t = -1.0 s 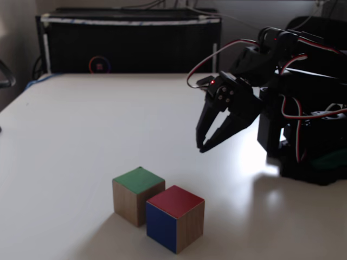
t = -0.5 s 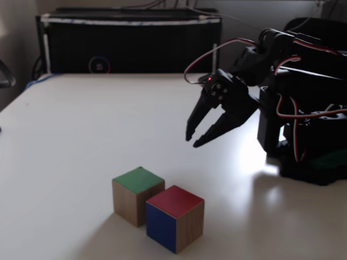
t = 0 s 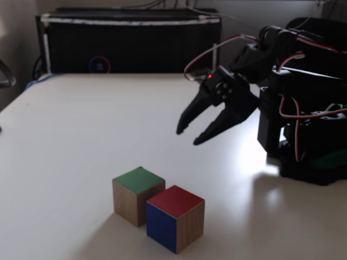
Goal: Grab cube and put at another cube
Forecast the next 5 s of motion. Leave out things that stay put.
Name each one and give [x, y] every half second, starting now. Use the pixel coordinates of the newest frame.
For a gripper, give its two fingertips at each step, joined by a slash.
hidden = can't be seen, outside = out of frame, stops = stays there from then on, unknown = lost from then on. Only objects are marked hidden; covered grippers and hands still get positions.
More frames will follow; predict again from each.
green-topped wooden cube: [139, 196] [139, 196] [139, 196] [139, 196] [139, 196] [139, 195] [142, 193] [140, 187] [143, 163] [163, 151] [177, 159]
gripper: [194, 145]/[180, 137] [182, 117]/[154, 103] [167, 128]/[125, 130] [163, 169]/[123, 189] [161, 183]/[122, 210] [160, 185]/[125, 210] [162, 192]/[134, 214] [154, 192]/[130, 209] [157, 166]/[128, 181] [182, 154]/[155, 168] [195, 162]/[170, 178]

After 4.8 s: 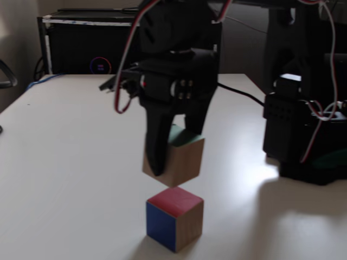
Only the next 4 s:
green-topped wooden cube: [173, 155] [182, 165] [180, 174] [178, 181] [176, 184] stops
gripper: [189, 159]/[163, 174] [197, 167]/[172, 184] [196, 180]/[171, 199] [192, 184]/[166, 204] [192, 186]/[163, 210] [196, 181]/[158, 213] [199, 134]/[156, 149] [172, 74]/[127, 46] [180, 105]/[163, 86]

